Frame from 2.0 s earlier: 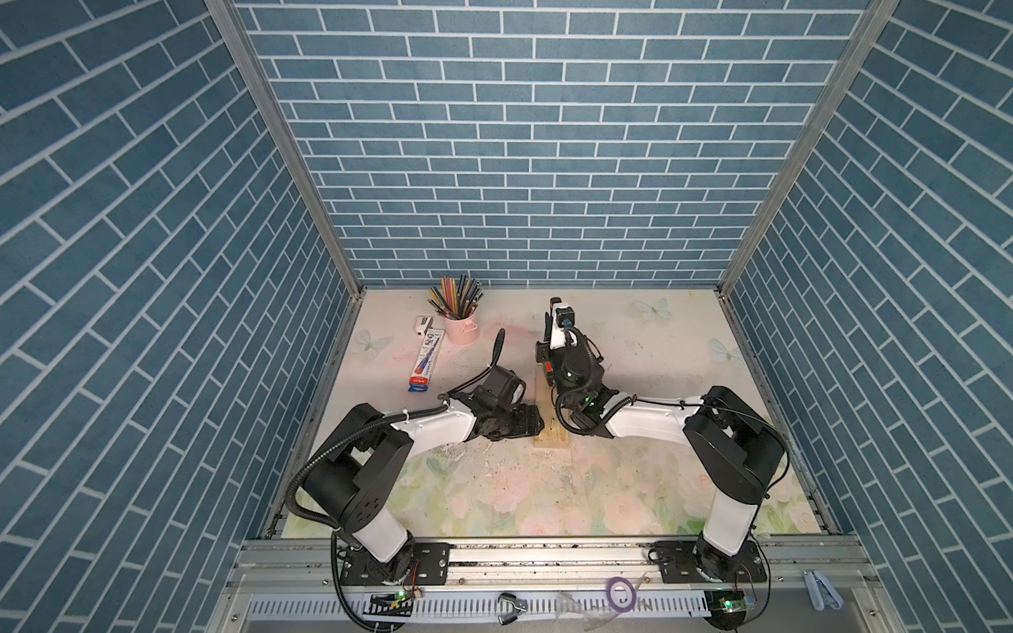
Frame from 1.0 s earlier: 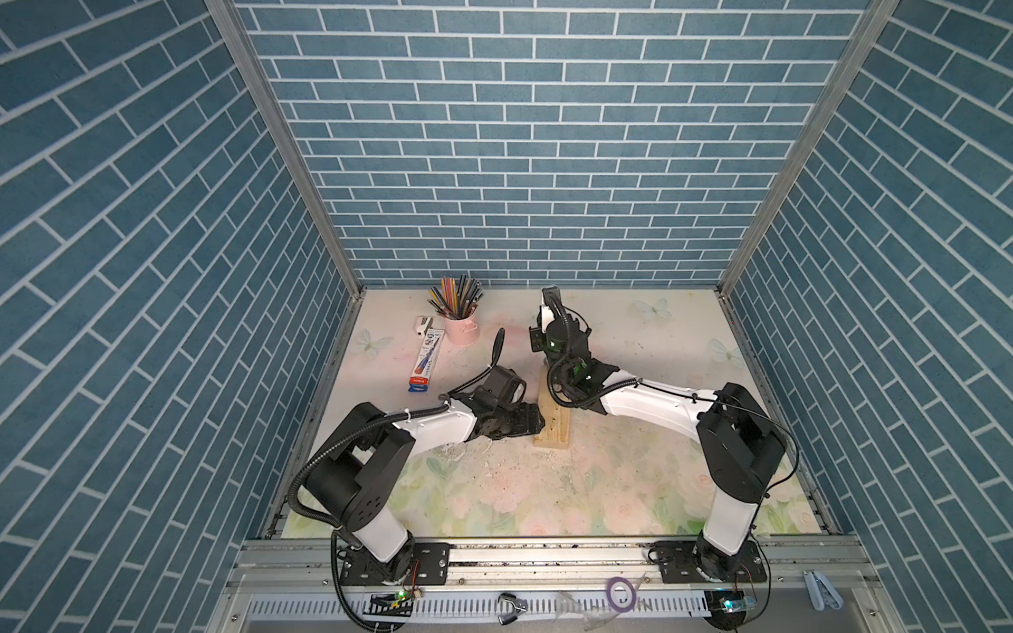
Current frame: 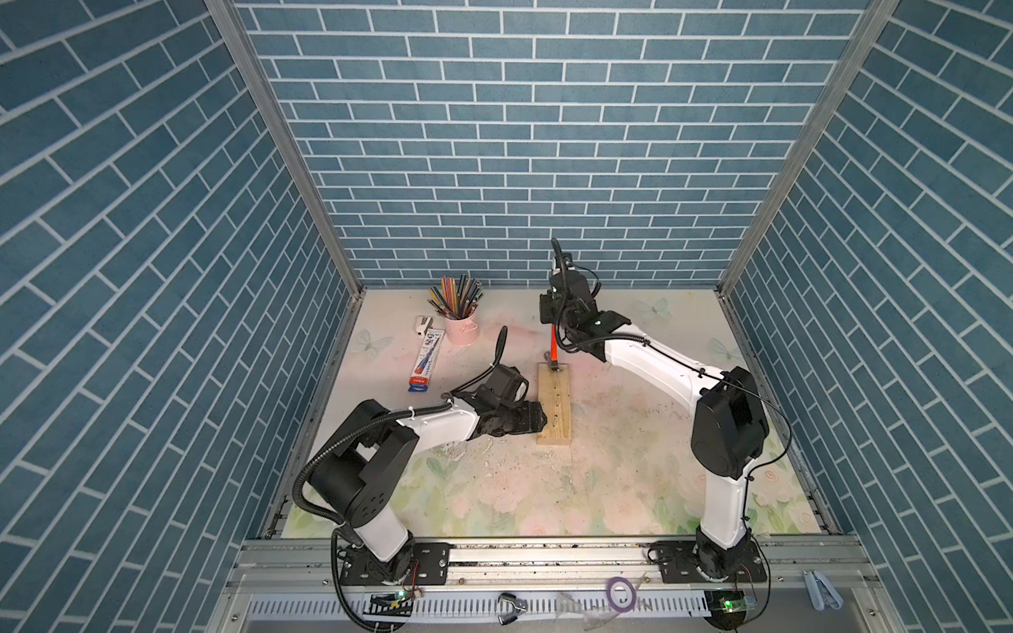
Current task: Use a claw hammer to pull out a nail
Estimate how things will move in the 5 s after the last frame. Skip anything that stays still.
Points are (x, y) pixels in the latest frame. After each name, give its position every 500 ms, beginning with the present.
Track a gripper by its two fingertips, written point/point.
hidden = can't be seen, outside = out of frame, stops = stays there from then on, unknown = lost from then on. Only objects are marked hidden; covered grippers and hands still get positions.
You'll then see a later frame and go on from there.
orange-handled claw hammer: (554, 324) (564, 305) (563, 284) (566, 264) (564, 265) (565, 263) (566, 259) (569, 265) (572, 266) (582, 277) (588, 284)
thin metal nail: (556, 375) (564, 361) (562, 344) (565, 332) (561, 335) (559, 333) (560, 328) (573, 328) (579, 326) hidden hidden
robot's left gripper: (518, 426)/(545, 422) (517, 422)/(545, 421) (531, 353)/(562, 358) (540, 332)/(566, 345) (553, 335)/(571, 347) (560, 333)/(569, 339) (563, 333)/(564, 334) (578, 337)/(579, 338) (584, 335)/(585, 336) (576, 336)/(577, 337) (522, 390)/(524, 390)
robot's right gripper: (549, 293)/(556, 292) (559, 280)/(566, 280) (561, 247)/(568, 247) (565, 225)/(573, 225) (560, 228)/(567, 227) (562, 224)/(569, 223) (565, 218)/(572, 218) (565, 229)/(572, 229) (571, 230)/(578, 230) (579, 242)/(586, 241) (589, 247)/(597, 246)

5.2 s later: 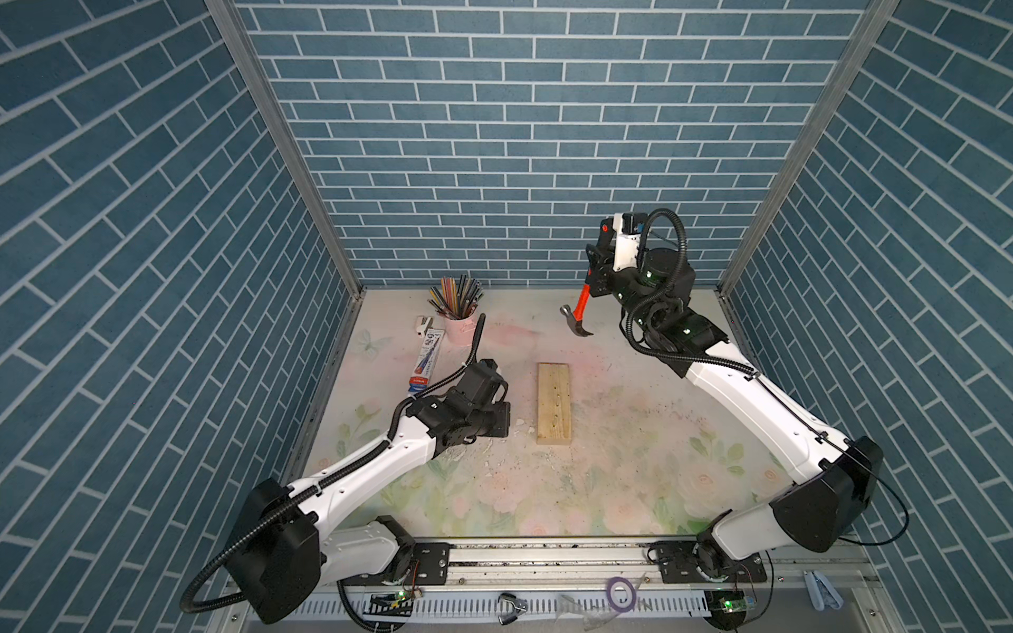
orange-handled claw hammer: (589, 283) (585, 284) (584, 286) (588, 284) (589, 283) (590, 283) (590, 285) (584, 302) (575, 322) (566, 334) (560, 340)
robot's left gripper: (503, 418)/(505, 418) (485, 458)/(487, 458) (482, 467)/(483, 467) (482, 467)/(483, 467) (482, 467)/(487, 467) (481, 466)/(493, 467) (504, 416)/(537, 419) (526, 412)/(550, 411) (530, 424)/(551, 422) (535, 430)/(548, 428) (538, 429)/(548, 427)
robot's right gripper: (589, 246)/(597, 245) (582, 249)/(589, 248) (583, 249)/(590, 248) (587, 248)/(595, 247) (589, 247)/(596, 246) (590, 247)/(597, 246) (591, 247)/(599, 247) (592, 276)/(599, 276) (580, 291)/(587, 291) (572, 302)/(580, 302) (565, 308)/(572, 308)

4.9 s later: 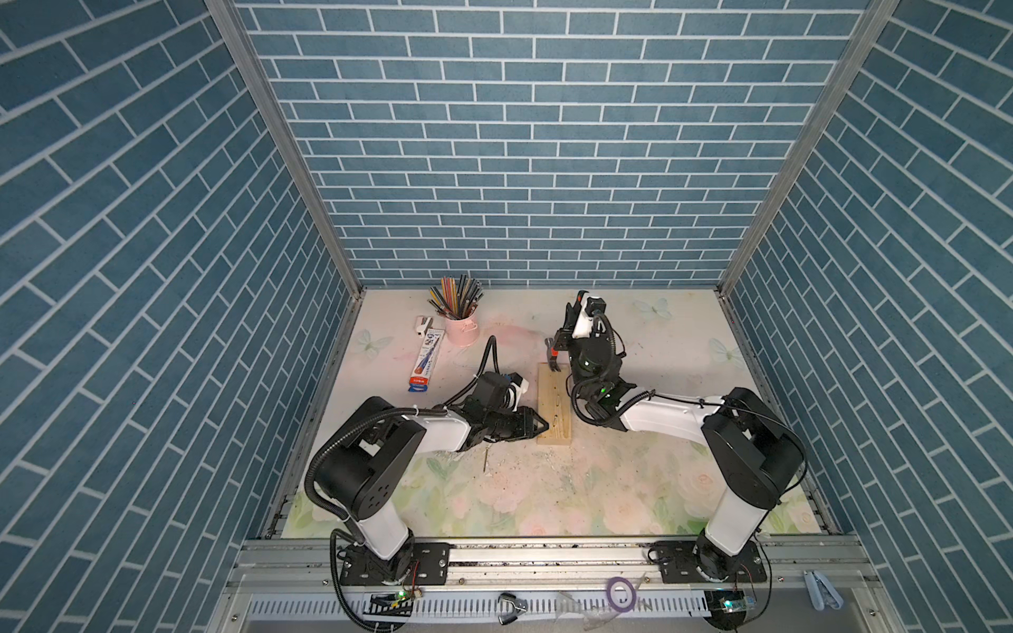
orange-handled claw hammer: (560, 339) (559, 343) (559, 351) (560, 358) (562, 361) (564, 366) (562, 366) (562, 369) (558, 362) (553, 355) (552, 342)
robot's right gripper: (568, 305)/(575, 305) (562, 314)/(570, 314) (563, 324)/(570, 324) (564, 331)/(572, 331) (566, 336)/(573, 336) (567, 339)/(575, 339) (565, 337)/(572, 337) (565, 341)/(573, 342) (556, 337)/(563, 337) (549, 330)/(557, 329) (545, 314)/(552, 312)

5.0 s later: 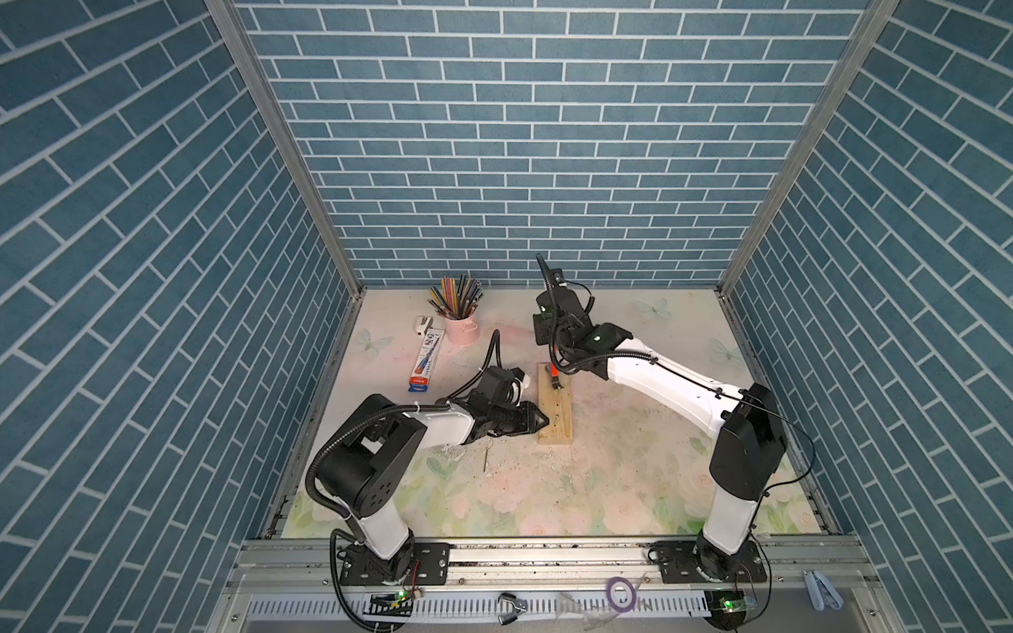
orange-handled claw hammer: (552, 342) (554, 331) (552, 311) (549, 305) (551, 296) (549, 295) (548, 293) (548, 294) (549, 294) (556, 298) (568, 296)
thin metal nail: (559, 389) (559, 384) (556, 368) (556, 362) (555, 356) (553, 355) (552, 354) (563, 348) (566, 344) hidden hidden
robot's left gripper: (537, 424)/(547, 423) (536, 421)/(547, 420) (532, 402)/(554, 401) (533, 367)/(559, 374) (539, 362)/(561, 371) (546, 362)/(561, 368) (556, 360)/(557, 360) (564, 358)/(565, 359) (575, 350)/(576, 350) (559, 354)/(560, 354) (511, 394)/(512, 394)
robot's right gripper: (545, 314)/(552, 312) (548, 305)/(555, 304) (546, 283)/(553, 282) (543, 274)/(550, 273) (546, 263)/(553, 261) (544, 262)/(551, 260) (545, 260)/(552, 259) (544, 259)/(551, 258) (545, 261)/(552, 260) (552, 264)/(559, 263) (567, 263)/(574, 261)

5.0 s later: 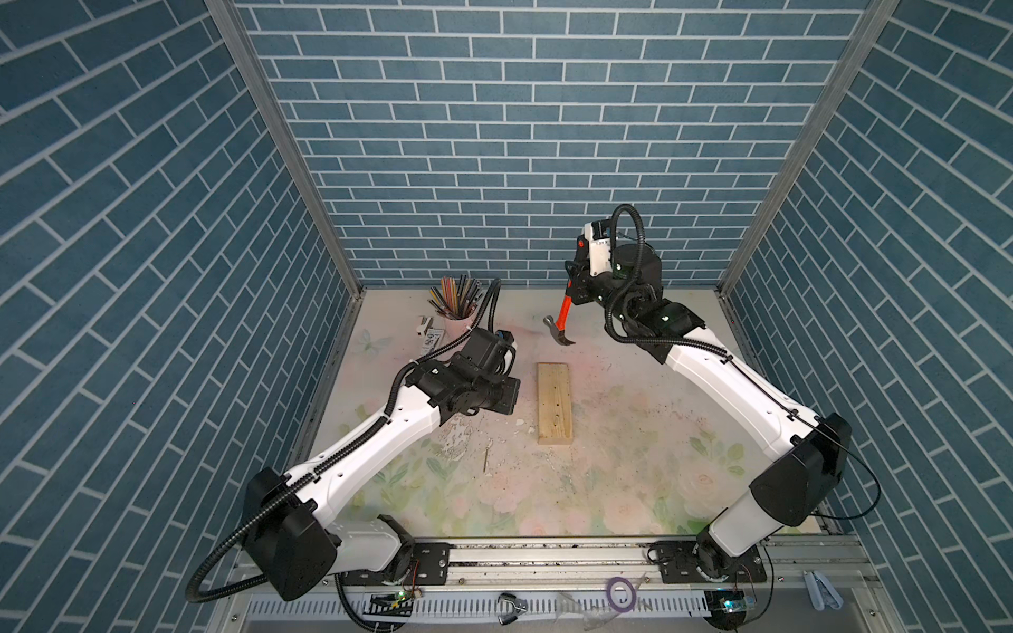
orange-handled claw hammer: (568, 296) (571, 293) (571, 294) (571, 294) (571, 294) (571, 294) (571, 294) (576, 301) (581, 313) (577, 320) (570, 323)
robot's left gripper: (511, 394)/(512, 394) (477, 453)/(478, 453) (475, 459)/(476, 459) (472, 463)/(474, 464) (467, 463)/(475, 463) (461, 448)/(487, 449) (482, 397)/(515, 396) (505, 379)/(531, 379) (521, 413)/(544, 413) (532, 428)/(549, 426) (543, 428)/(547, 428)
robot's right gripper: (567, 263)/(574, 261) (571, 260)/(578, 259) (570, 262)/(577, 261) (570, 263)/(577, 261) (570, 262)/(577, 261) (570, 262)/(577, 261) (571, 262)/(578, 261) (575, 268)/(582, 267) (583, 281)/(591, 280) (578, 290)/(586, 289) (571, 292)/(579, 291)

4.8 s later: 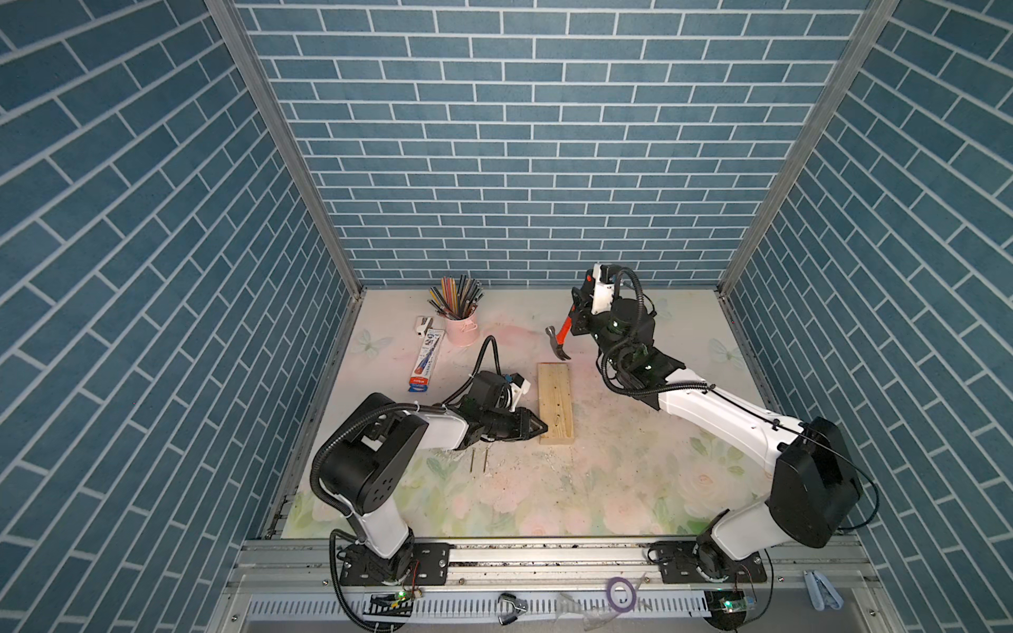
orange-handled claw hammer: (571, 320) (567, 328) (562, 336) (557, 343) (559, 360) (564, 377) (566, 382) stops
robot's right gripper: (574, 289)/(581, 288) (567, 296)/(574, 295) (564, 302)/(571, 302) (559, 318)/(566, 317) (561, 339)/(569, 338) (570, 357)/(578, 356) (570, 363)/(577, 362) (573, 368)/(580, 368) (576, 372)/(584, 371) (573, 371)/(581, 371) (565, 365)/(573, 364)

